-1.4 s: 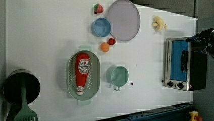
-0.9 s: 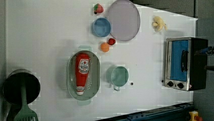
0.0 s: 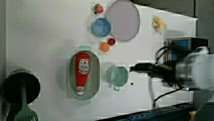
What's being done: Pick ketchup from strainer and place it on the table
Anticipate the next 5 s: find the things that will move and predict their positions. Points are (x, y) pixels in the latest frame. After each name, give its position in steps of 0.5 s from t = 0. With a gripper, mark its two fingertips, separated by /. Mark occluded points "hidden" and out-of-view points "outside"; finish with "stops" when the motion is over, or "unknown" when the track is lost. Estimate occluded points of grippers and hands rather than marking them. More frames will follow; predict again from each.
red ketchup bottle: (82, 72) (82, 72) (82, 72) (82, 72) (82, 72) (83, 73) (88, 76) (108, 67) (147, 48) (170, 48) (169, 54)
black robot gripper: (130, 69)/(133, 68) (97, 76)/(101, 77) (83, 78)/(88, 80) (79, 79)/(86, 80) (75, 70)/(88, 71) (76, 70)/(88, 71) (82, 72)/(93, 74) (100, 63)/(113, 65) (139, 43)/(152, 44) (164, 43)/(176, 45) (164, 49)/(174, 52)

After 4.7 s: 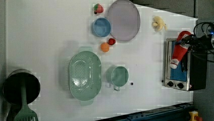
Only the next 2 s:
red ketchup bottle: (181, 48) (160, 59) (145, 62) (139, 60) (137, 59)
black robot gripper: (176, 42)/(187, 46) (155, 54)/(165, 56) (140, 58)/(150, 60) (143, 54)/(151, 55) (145, 52)/(152, 52)

